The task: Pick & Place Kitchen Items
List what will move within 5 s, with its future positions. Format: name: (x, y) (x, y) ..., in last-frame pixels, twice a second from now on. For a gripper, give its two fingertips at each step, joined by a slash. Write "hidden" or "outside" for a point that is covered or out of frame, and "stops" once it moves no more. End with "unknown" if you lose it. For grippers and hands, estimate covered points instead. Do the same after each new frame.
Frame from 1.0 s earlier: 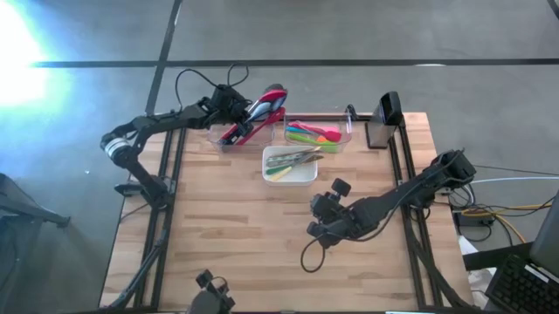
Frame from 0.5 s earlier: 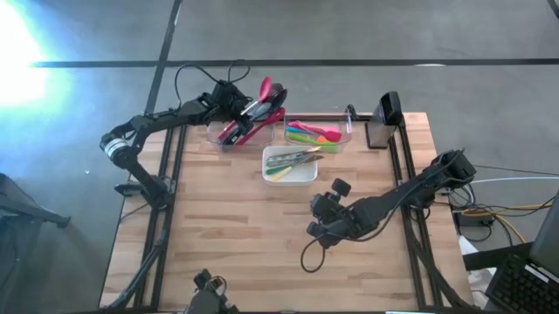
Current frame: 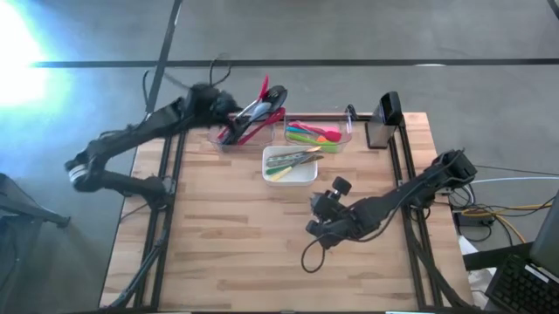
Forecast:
red spoon with metal shaft: (245, 109) (241, 120) stops
robot's left gripper: (242, 109)/(249, 119) (230, 174)/(232, 187) (215, 188)/(215, 202) (219, 196)/(219, 209) (221, 199)/(220, 212) (215, 184)/(215, 197) (212, 156)/(217, 166) (206, 145)/(214, 154) (207, 145)/(214, 154) (210, 149)/(216, 157) (216, 156)/(221, 167)
robot's right gripper: (311, 197)/(314, 193) (305, 209)/(305, 206) (329, 208)/(329, 207) (342, 195)/(342, 193) (344, 199)/(344, 197) (348, 198)/(348, 197) (352, 185)/(352, 184) (356, 174)/(356, 172) stops

